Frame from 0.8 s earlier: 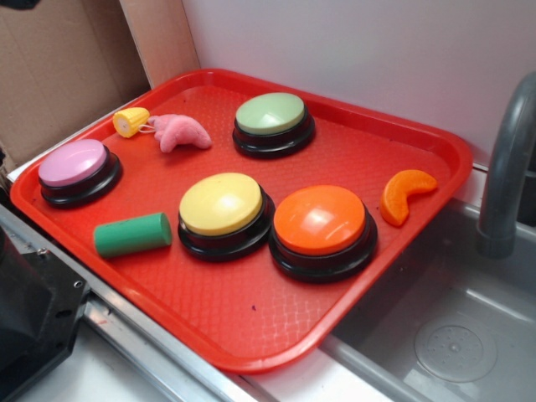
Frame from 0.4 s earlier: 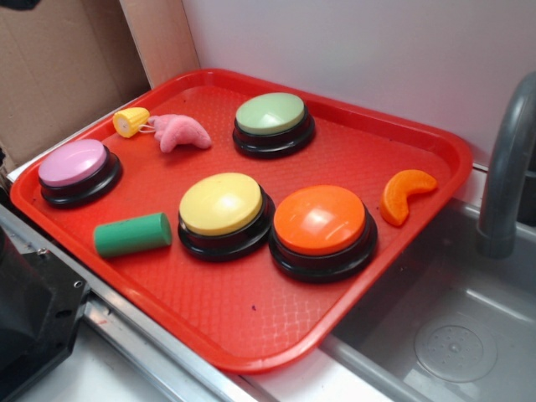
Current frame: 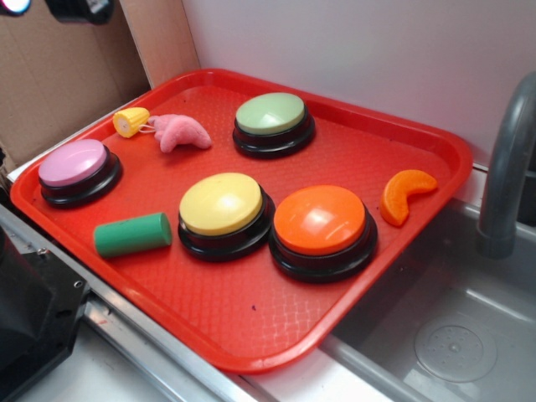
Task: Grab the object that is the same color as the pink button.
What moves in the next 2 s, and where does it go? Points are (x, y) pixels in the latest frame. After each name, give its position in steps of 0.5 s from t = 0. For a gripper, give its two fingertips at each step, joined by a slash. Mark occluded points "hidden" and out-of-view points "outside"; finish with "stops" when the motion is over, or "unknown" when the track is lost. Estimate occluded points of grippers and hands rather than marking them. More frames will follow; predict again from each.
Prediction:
robot's right gripper: (21, 16)/(88, 19) (66, 77)/(135, 55) (112, 118)/(166, 89) (156, 141)/(204, 114) (169, 149)/(203, 129)

